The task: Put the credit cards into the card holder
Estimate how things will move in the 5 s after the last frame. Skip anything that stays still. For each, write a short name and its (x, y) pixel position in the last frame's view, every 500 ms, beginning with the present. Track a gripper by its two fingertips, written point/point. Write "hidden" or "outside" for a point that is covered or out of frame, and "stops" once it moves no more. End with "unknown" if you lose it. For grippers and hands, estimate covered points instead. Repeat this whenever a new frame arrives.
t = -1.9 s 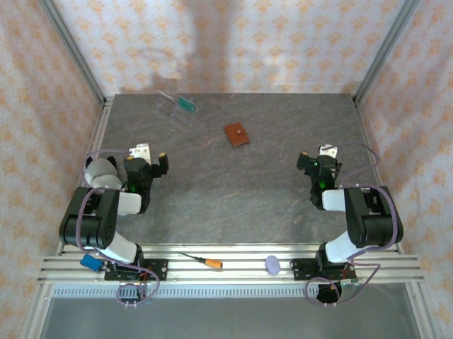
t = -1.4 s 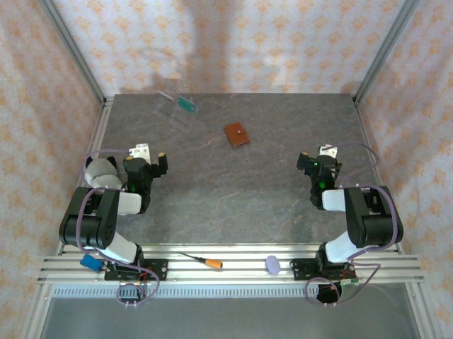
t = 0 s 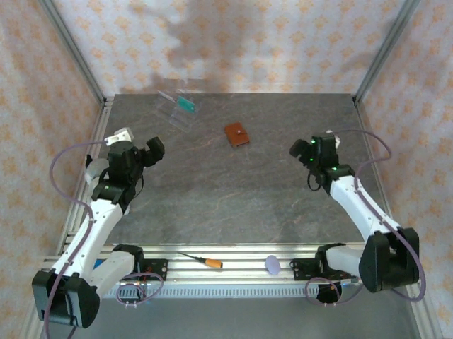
clear acrylic card stand: (176, 111) (176, 111) (176, 111) (176, 111) (176, 111) (177, 111) (181, 114) (187, 124) (194, 134) (197, 141) (197, 141)
teal credit card: (186, 104) (186, 104) (186, 104) (186, 104) (186, 104) (187, 105) (192, 108) (198, 120) (203, 132) (207, 139) (207, 139)
dark credit card: (166, 97) (166, 97) (166, 97) (166, 97) (166, 97) (166, 97) (169, 101) (177, 110) (185, 119) (190, 125) (190, 125)
robot's left gripper: (132, 151)/(156, 141) (156, 144)/(169, 135) (171, 126)/(180, 120) (179, 134)/(188, 128) (178, 132)/(187, 124) (179, 132)/(185, 126) (188, 137)/(194, 131) (197, 159)/(203, 154) (192, 167)/(200, 160) (185, 162)/(196, 155) (180, 169)/(192, 162)
robot's right gripper: (299, 147)/(318, 160) (275, 142)/(293, 152) (272, 138)/(290, 148) (274, 138)/(292, 148) (274, 139)/(292, 148) (274, 141)/(292, 150) (273, 141)/(291, 151) (262, 142)/(280, 150) (235, 136)/(245, 139) (231, 131)/(250, 131) (228, 138)/(248, 134)

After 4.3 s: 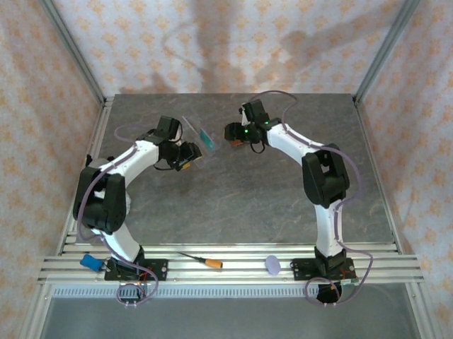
brown leather card holder: (236, 134) (239, 139) (242, 143) (244, 154) (241, 192) (239, 214) stops
clear acrylic card stand: (197, 141) (197, 141) (197, 141) (197, 141) (197, 141) (197, 141) (197, 141) (197, 141) (203, 142) (214, 143) (225, 144)
teal credit card: (207, 139) (207, 139) (207, 139) (207, 139) (207, 139) (207, 139) (207, 139) (207, 139) (212, 140) (222, 143) (233, 146)
dark credit card: (190, 125) (190, 125) (190, 125) (190, 125) (190, 125) (190, 125) (190, 125) (190, 125) (197, 124) (210, 125) (224, 127)
robot's left gripper: (189, 164)/(199, 157) (182, 168)/(193, 162) (179, 166)/(191, 160) (180, 161)/(192, 155) (181, 158)/(193, 152) (179, 156)/(190, 150) (172, 162)/(183, 155) (166, 171)/(179, 164) (166, 173)/(178, 166) (174, 167)/(184, 160) (191, 185)/(202, 180)
robot's right gripper: (228, 135)/(243, 136) (228, 135)/(249, 132) (231, 140)/(248, 136) (245, 158)/(262, 155) (239, 205)/(257, 197) (227, 206)/(250, 196) (214, 143)/(229, 141) (215, 138)/(223, 136) (219, 141)/(220, 141) (247, 149)/(247, 149) (252, 151)/(258, 151)

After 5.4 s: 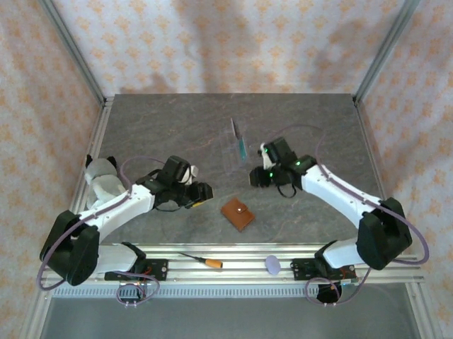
brown leather card holder: (237, 214) (237, 214) (231, 213) (229, 211) (230, 207) (231, 204) (230, 202) (226, 204) stops
robot's left gripper: (203, 201)/(213, 196) (215, 213)/(224, 209) (216, 212)/(225, 207) (218, 210)/(222, 209) (223, 202)/(223, 202) (223, 202)/(224, 201) (220, 205)/(220, 205) (213, 207)/(219, 205) (208, 213)/(217, 208) (216, 205)/(216, 205) (217, 204)/(218, 204)
robot's right gripper: (253, 180)/(261, 179) (248, 215)/(256, 215) (238, 217)/(243, 217) (232, 215)/(236, 215) (232, 212)/(241, 209) (232, 208)/(242, 205) (230, 205)/(241, 201) (231, 205)/(242, 203) (228, 208)/(236, 207) (226, 207)/(234, 208) (223, 203)/(233, 201)

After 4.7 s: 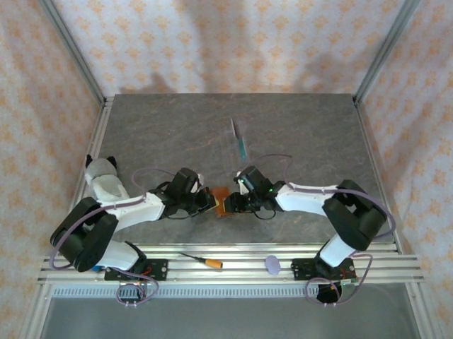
brown leather card holder: (222, 202) (224, 202) (226, 202) (226, 202) (235, 201) (232, 201) (227, 204) (227, 203) (236, 201) stops
robot's left gripper: (216, 204)/(216, 204) (218, 204)/(218, 204) (219, 204)/(219, 204) (219, 204)/(219, 204) (224, 205)/(232, 200) (218, 198)/(225, 191) (217, 199)/(224, 194) (212, 200)/(221, 194) (213, 199)/(221, 194) (213, 200)/(220, 196) (219, 201)/(226, 197)
robot's right gripper: (226, 208)/(235, 207) (222, 203)/(232, 201) (226, 198)/(230, 197) (241, 197)/(241, 197) (243, 189)/(243, 189) (238, 189)/(238, 189) (237, 193)/(237, 193) (235, 191)/(235, 191) (243, 190)/(243, 190) (269, 195)/(269, 195) (267, 196)/(280, 197)

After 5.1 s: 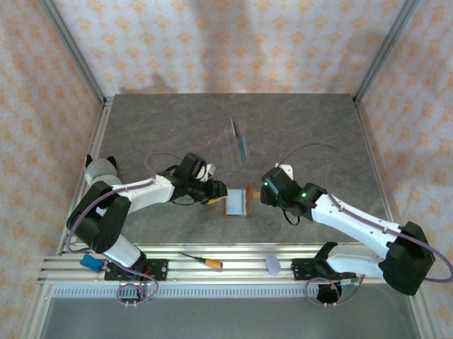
robot's left gripper: (220, 198)/(228, 195) (241, 197)/(248, 196) (252, 203)/(258, 201) (252, 203)/(258, 202) (247, 197)/(253, 195) (233, 204)/(239, 203) (230, 203)/(238, 201) (225, 193)/(234, 191) (212, 197)/(222, 195) (217, 199)/(225, 199) (217, 199)/(225, 198)
robot's right gripper: (267, 192)/(281, 193) (264, 185)/(281, 185) (269, 187)/(280, 189) (263, 190)/(266, 192) (264, 202)/(264, 202) (262, 200)/(265, 201) (259, 183)/(268, 187) (251, 152)/(268, 154) (242, 143)/(261, 140) (244, 150)/(261, 146) (247, 146)/(261, 141)

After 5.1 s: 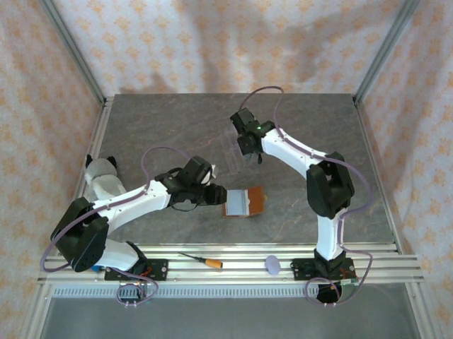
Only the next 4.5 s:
robot's left gripper: (217, 199)/(225, 198) (216, 200)/(225, 199) (216, 201)/(224, 200) (215, 202)/(224, 201) (213, 204)/(222, 204) stops

